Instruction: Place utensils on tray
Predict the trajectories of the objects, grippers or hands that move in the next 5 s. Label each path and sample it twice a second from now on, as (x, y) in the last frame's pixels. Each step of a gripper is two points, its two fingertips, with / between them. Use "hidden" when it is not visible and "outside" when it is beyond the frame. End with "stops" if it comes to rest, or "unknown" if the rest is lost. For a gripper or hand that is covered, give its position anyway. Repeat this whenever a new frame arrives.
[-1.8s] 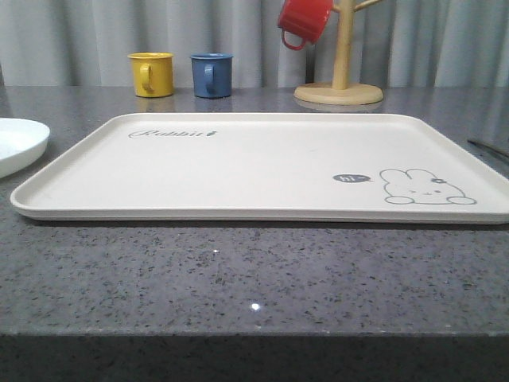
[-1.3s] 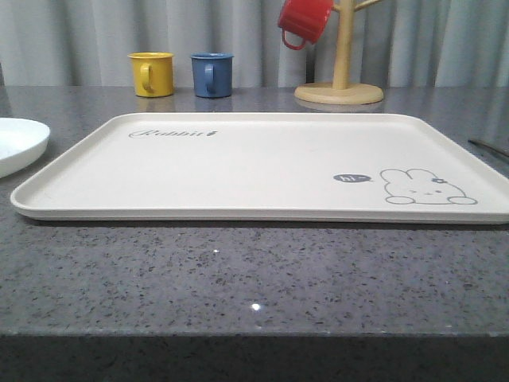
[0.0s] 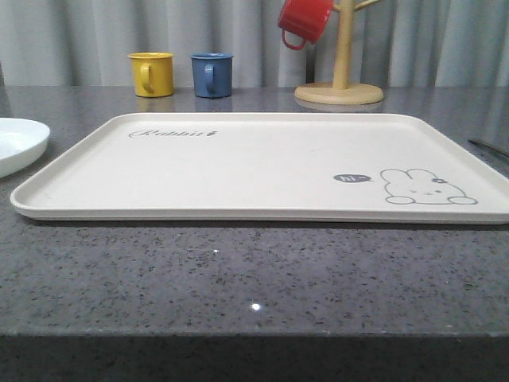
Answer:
white plate: (19, 146) (19, 146) (19, 146) (19, 146) (20, 145) (26, 125) (66, 62) (163, 132) (175, 149) (185, 162) (185, 162)
robot's left gripper: outside outside outside outside outside outside outside (101, 95)/(102, 95) (109, 134)/(128, 130) outside outside

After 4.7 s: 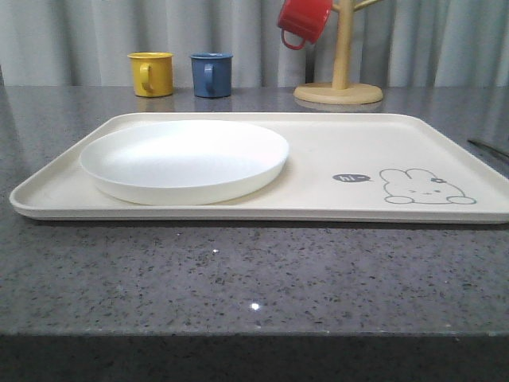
metal fork: (491, 148) (491, 148) (491, 148) (491, 148) (491, 148) (491, 147) (489, 111) (440, 114) (364, 147) (352, 155) (339, 163)
robot's right gripper: outside outside outside outside outside outside outside (440, 84)/(448, 85) (345, 133)/(353, 135) (331, 153)/(345, 157) (371, 80)/(397, 83)

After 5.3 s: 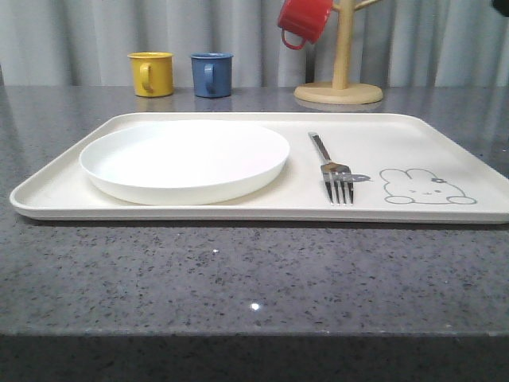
pair of metal chopsticks: hidden hidden hidden hidden (431, 136) (405, 154) (386, 167) stops
robot's right gripper: outside outside outside outside (485, 125)/(502, 127) (390, 156)/(405, 161) (374, 153)/(400, 163) (488, 60)/outside outside outside outside

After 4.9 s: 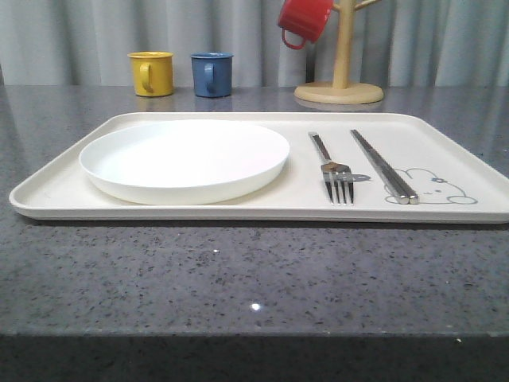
metal spoon: hidden hidden (467, 111) (458, 149) (450, 162) (442, 167) (433, 168) stops
robot's right gripper: outside outside (467, 100)/(475, 102) (447, 143)/(455, 145) (442, 141)/(450, 143) (430, 151)/(457, 160) (489, 34)/outside outside outside outside outside

